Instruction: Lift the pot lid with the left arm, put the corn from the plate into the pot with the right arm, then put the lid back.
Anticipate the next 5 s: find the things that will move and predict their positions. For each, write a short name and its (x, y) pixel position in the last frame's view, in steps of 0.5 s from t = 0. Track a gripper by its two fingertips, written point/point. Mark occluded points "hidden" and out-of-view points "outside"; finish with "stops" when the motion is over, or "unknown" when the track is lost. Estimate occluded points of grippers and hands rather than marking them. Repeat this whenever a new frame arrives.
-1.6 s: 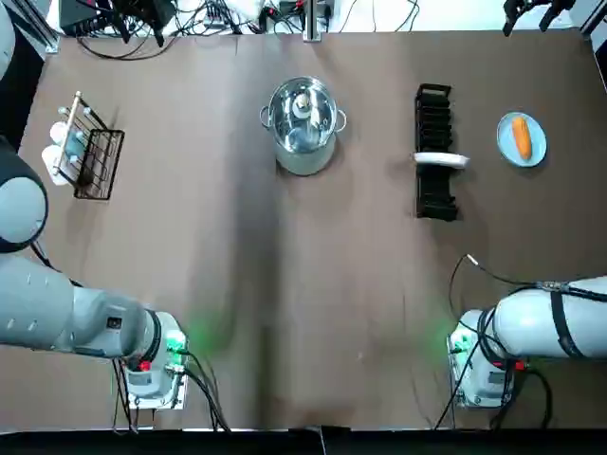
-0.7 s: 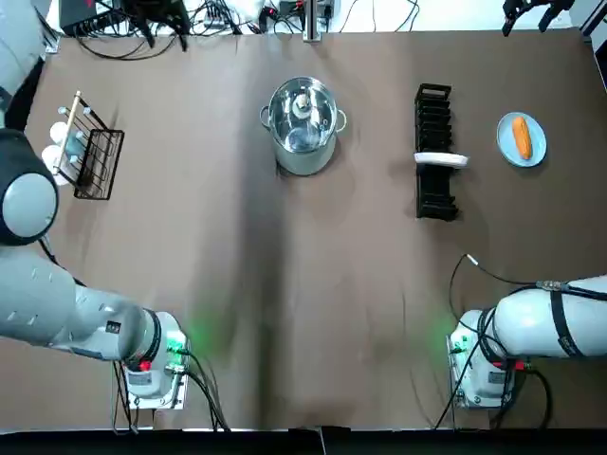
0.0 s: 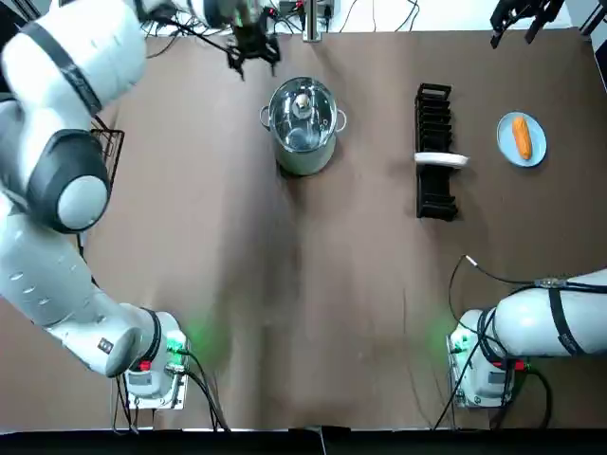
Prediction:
glass pot lid: (303, 114) (303, 114) (303, 114) (303, 114) (303, 114) (302, 114) (297, 106) (274, 79) (231, 65) (193, 74) (181, 89)
orange corn cob: (522, 137) (522, 137) (522, 137) (522, 137) (522, 137) (522, 138) (521, 131) (516, 104) (478, 71) (414, 76) (363, 91)
left gripper: (242, 79)/(274, 75) (270, 93)/(302, 89) (287, 104)/(319, 99) (289, 107)/(318, 103) (290, 111)/(314, 107) (295, 111)/(308, 108) (290, 102)/(304, 99) (266, 74)/(279, 71) (223, 58)/(237, 56) (183, 65)/(199, 64) (170, 81)/(186, 81)
right gripper: (494, 48)/(528, 44) (506, 77)/(538, 77) (513, 107)/(541, 110) (513, 130)/(535, 132) (512, 134)/(531, 135) (515, 135)/(530, 133) (513, 129)/(529, 126) (508, 102)/(524, 98) (469, 70)/(485, 63) (406, 72)/(423, 66) (355, 85)/(371, 82)

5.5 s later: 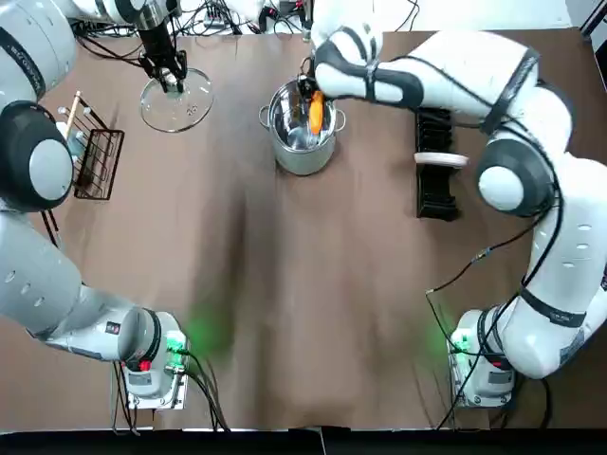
glass pot lid: (176, 100) (174, 100) (174, 100) (176, 100) (187, 96) (201, 91) (221, 90) (253, 95) (285, 101) (301, 108) (303, 112)
orange corn cob: (316, 112) (308, 123) (304, 130) stops
left gripper: (166, 92)/(181, 91) (164, 93)/(179, 92) (163, 93)/(178, 92) (165, 94)/(181, 93) (177, 90)/(192, 88) (190, 85)/(205, 83) (212, 84)/(226, 82) (245, 91)/(259, 89) (278, 98)/(291, 95) (295, 105)/(308, 102) (297, 109)/(310, 107)
right gripper: (307, 104)/(323, 103) (301, 114)/(316, 114) (297, 120)/(312, 121) (293, 120)/(315, 122) (330, 94)/(356, 94) (377, 60)/(405, 58) (418, 39)/(448, 35) (448, 36)/(480, 33) (478, 33)/(513, 31) (496, 30)/(531, 31) (498, 34)/(533, 35)

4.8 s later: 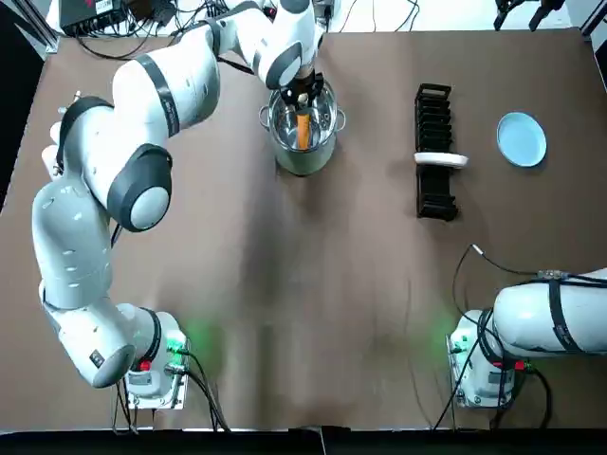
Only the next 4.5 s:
left gripper: (297, 109)/(310, 106) (297, 110)/(310, 107) (298, 109)/(311, 106) (297, 109)/(312, 106) (295, 111)/(313, 107) (261, 94)/(282, 91) (205, 64)/(231, 62) (149, 34)/(180, 33) (135, 30)/(171, 29) (133, 33)/(169, 32)
right gripper: (497, 30)/(532, 31) (499, 39)/(534, 41) (496, 40)/(530, 42) (506, 39)/(541, 43) (525, 38)/(562, 43) (532, 41)/(570, 46) (530, 47)/(569, 50) (529, 53)/(568, 53) (527, 39)/(565, 43) (522, 39)/(557, 43)

